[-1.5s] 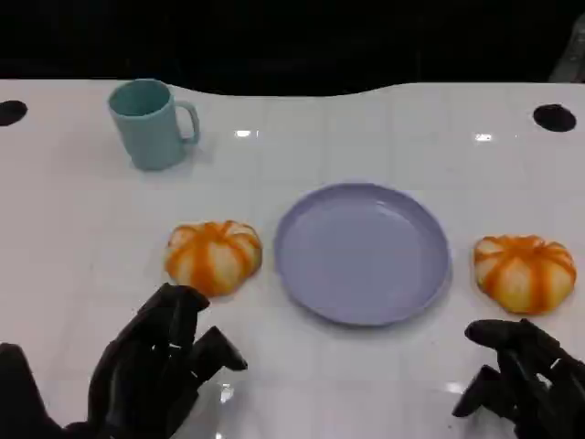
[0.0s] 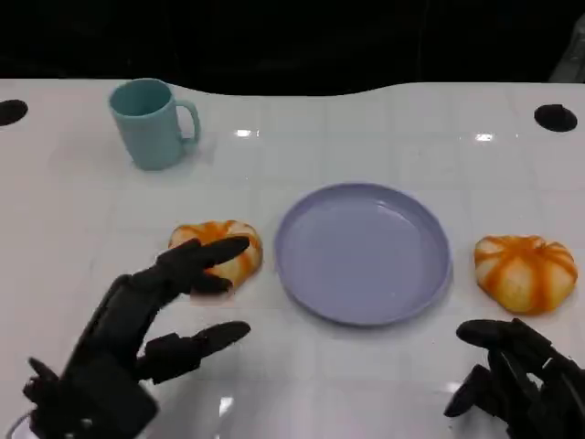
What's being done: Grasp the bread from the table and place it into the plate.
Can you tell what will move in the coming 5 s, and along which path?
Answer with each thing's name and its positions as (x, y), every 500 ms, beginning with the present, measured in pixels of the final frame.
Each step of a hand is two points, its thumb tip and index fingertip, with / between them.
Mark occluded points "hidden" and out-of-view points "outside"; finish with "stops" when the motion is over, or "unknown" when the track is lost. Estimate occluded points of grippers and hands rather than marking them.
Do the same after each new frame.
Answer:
orange-striped bread bun: (213, 258) (213, 258) (213, 258) (213, 258) (230, 222) (247, 185) (263, 149) (367, 187) (379, 208) (353, 235) (344, 249)
left robot hand: (250, 327)/(248, 241) (220, 315)/(239, 194) (219, 298)/(242, 198) (222, 287)/(234, 227) (237, 252)/(248, 194) (252, 216)/(262, 162) (267, 181)/(276, 129) (363, 222)/(383, 171) (374, 243)/(395, 190) (356, 268)/(374, 214) (350, 260)/(374, 197)

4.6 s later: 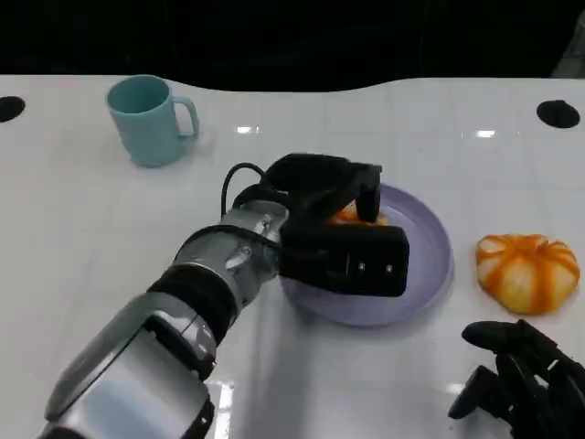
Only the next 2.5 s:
orange-striped bread bun: (347, 241) (344, 251) (341, 263) stops
left robot hand: (352, 273)/(369, 219) (349, 256)/(376, 191) (349, 223)/(373, 158) (316, 255)/(320, 192) (275, 304)/(256, 242) (241, 343)/(204, 282)
right robot hand: (450, 416)/(463, 334) (450, 412)/(463, 331) (450, 413)/(464, 331) (450, 413)/(463, 328) (449, 413)/(461, 325) (449, 413)/(460, 322)

